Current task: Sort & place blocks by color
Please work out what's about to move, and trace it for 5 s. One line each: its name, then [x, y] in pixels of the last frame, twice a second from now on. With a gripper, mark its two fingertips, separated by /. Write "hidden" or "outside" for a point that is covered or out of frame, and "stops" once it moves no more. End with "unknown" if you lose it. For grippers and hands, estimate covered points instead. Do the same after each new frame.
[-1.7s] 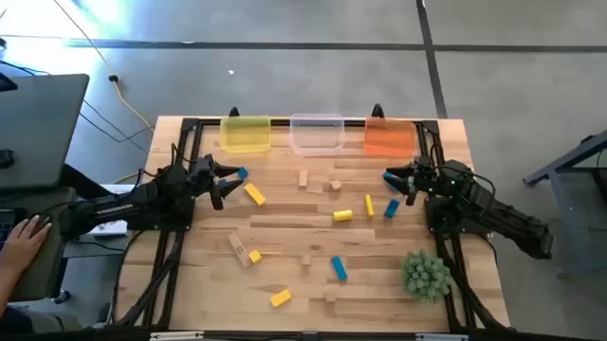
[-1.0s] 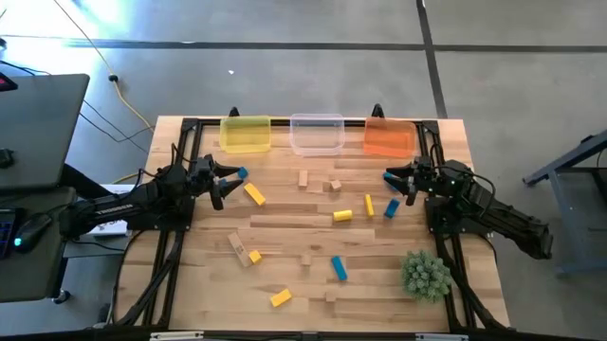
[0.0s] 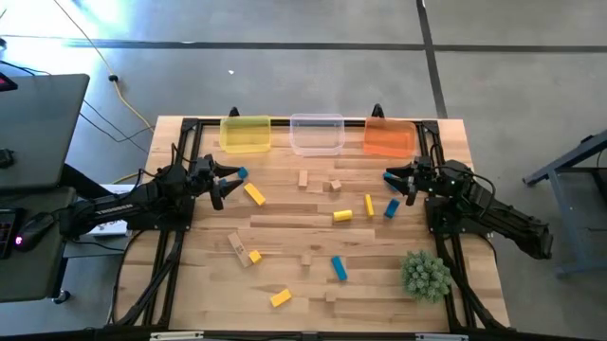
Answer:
robot's left gripper: [241, 170]/[244, 181] [241, 170]/[244, 181] [241, 170]/[244, 181] [241, 170]/[244, 181] [239, 162]/[240, 167] [228, 145]/[227, 150] [237, 142]/[245, 149] [236, 148]/[245, 156] [238, 157]/[248, 165] [237, 164]/[247, 172] [236, 167]/[246, 175]

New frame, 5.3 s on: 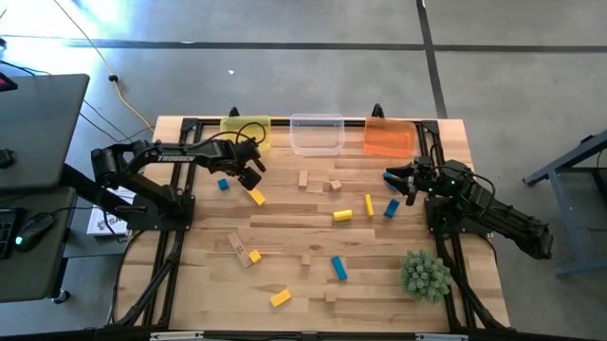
small blue cube: hidden hidden hidden hidden hidden hidden [254, 121] hidden hidden [245, 140] [245, 140]
robot's left gripper: [237, 165]/[246, 173] [237, 167]/[246, 175] [239, 168]/[247, 175] [242, 171]/[245, 175] [247, 170]/[251, 173] [255, 140]/[259, 143] [246, 117]/[251, 119] [239, 128]/[245, 130] [240, 132]/[246, 134] [239, 133]/[248, 135] [251, 125]/[261, 127]

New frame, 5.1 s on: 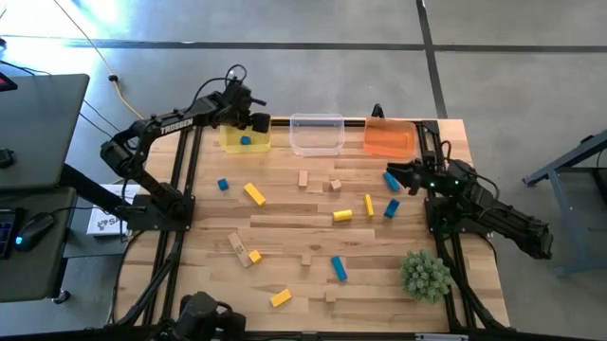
robot's left gripper: [255, 122]/[264, 124] [262, 108]/[271, 112] [254, 123]/[262, 129] [244, 132]/[252, 140] stops
robot's right gripper: [386, 168]/[387, 164] [403, 153]/[400, 148] [386, 154]/[388, 148] [366, 158]/[369, 151] [346, 167]/[349, 156] [338, 192]/[337, 178] [335, 194]/[333, 180] [336, 192]/[334, 179] [335, 191]/[334, 178] stops

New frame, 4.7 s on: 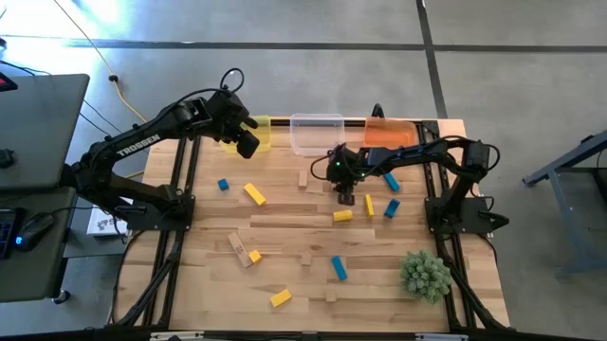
small wooden cube: [336, 186] [328, 178] hidden hidden hidden hidden hidden hidden [379, 141] stops
robot's left gripper: [245, 133]/[254, 140] [246, 131]/[254, 140] [248, 130]/[255, 139] [248, 130]/[255, 139] [249, 129]/[256, 137] [248, 129]/[256, 136] [248, 129]/[256, 136] [248, 129]/[256, 136] [246, 127]/[255, 134] [249, 141]/[257, 148] [255, 154]/[259, 165]
robot's right gripper: [334, 189]/[334, 184] [326, 181]/[328, 176] [327, 146]/[329, 141] [354, 126]/[357, 121] [376, 124]/[381, 121] [379, 133]/[383, 130] [378, 139]/[382, 136] [378, 139]/[383, 135] [379, 140]/[386, 133] [377, 125]/[384, 118] [372, 100]/[380, 92]

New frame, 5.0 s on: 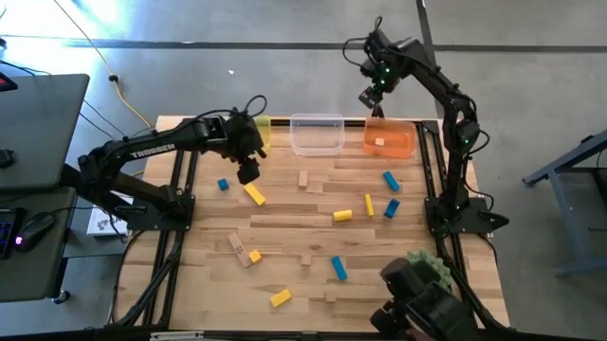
long yellow block: [254, 193] [254, 193] [254, 193] [254, 193] [254, 193] [255, 193] [261, 186] [279, 160] [297, 135] [312, 117] [311, 128]
robot's left gripper: [255, 154]/[259, 165] [262, 172]/[258, 183] [260, 188]/[253, 197] [260, 189]/[253, 198] [257, 189]/[250, 198] [255, 192]/[252, 196] [261, 185]/[259, 190] [288, 146]/[287, 152] [311, 102]/[313, 107] [312, 118]/[314, 123] [309, 131]/[311, 135]
robot's right gripper: [372, 100]/[380, 92] [371, 96]/[380, 88] [367, 99]/[376, 91] [367, 99]/[375, 92] [366, 99]/[375, 91] [366, 99]/[375, 91] [366, 99]/[375, 91] [364, 100]/[372, 93] [361, 97]/[371, 91] [359, 94]/[370, 90] [354, 98]/[365, 93]

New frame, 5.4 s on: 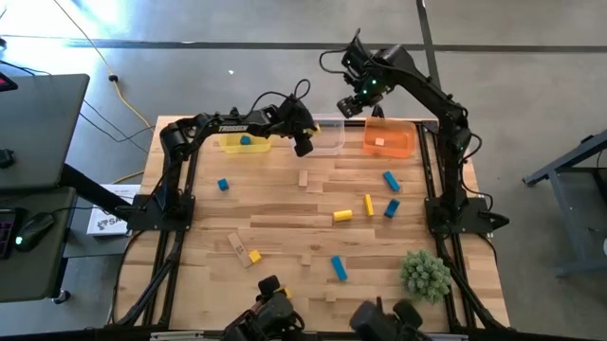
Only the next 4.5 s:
robot's left gripper: [308, 128]/[311, 135] [305, 122]/[309, 132] [294, 110]/[299, 121] [290, 125]/[293, 135] [293, 132]/[295, 142] stops
robot's right gripper: [351, 114]/[361, 108] [346, 123]/[356, 116] [350, 146]/[359, 137] [374, 176]/[385, 169] [382, 187]/[394, 183] [386, 185]/[398, 182] [386, 184]/[397, 181] [390, 189]/[400, 184] [391, 191]/[398, 188] [388, 188]/[392, 187]

